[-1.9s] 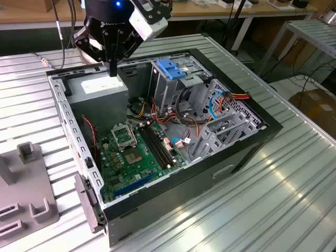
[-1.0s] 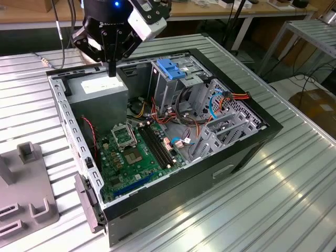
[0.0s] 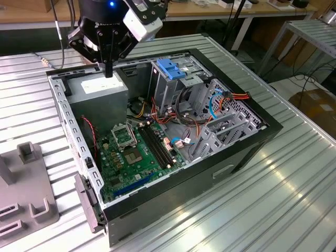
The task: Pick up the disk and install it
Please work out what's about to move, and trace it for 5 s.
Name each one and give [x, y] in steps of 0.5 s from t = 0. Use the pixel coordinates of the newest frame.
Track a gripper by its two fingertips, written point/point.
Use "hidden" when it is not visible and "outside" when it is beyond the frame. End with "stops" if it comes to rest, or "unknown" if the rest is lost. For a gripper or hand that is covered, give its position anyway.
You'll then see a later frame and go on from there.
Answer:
gripper: [108, 76]/[108, 76] [107, 76]/[107, 76] [105, 76]/[105, 76] [103, 77]/[103, 77] [101, 77]/[101, 77] [99, 78]/[99, 78] [97, 78]/[97, 78] [95, 78]/[95, 78] [93, 79]/[93, 79] [91, 79]/[91, 79] [89, 80]/[89, 80]

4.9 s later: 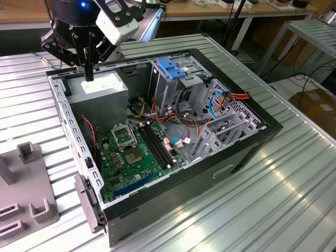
gripper: [90, 80]/[90, 80] [88, 80]/[88, 80] [86, 80]/[86, 80] [83, 81]/[83, 81] [81, 81]/[80, 82] [78, 82]/[78, 82] [76, 82]/[76, 82] [74, 83]/[73, 83] [71, 83]/[71, 83] [68, 84]/[68, 84] [64, 85]/[64, 85]

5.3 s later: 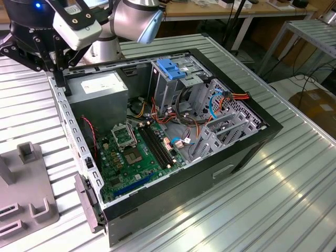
gripper: [62, 85]/[62, 85] [60, 86]/[60, 86] [60, 86]/[60, 86] [60, 86]/[60, 86] [56, 86]/[56, 86] [49, 88]/[49, 88] [37, 90]/[37, 90] [26, 92]/[26, 92] [12, 95]/[12, 95] [1, 97]/[0, 97] outside

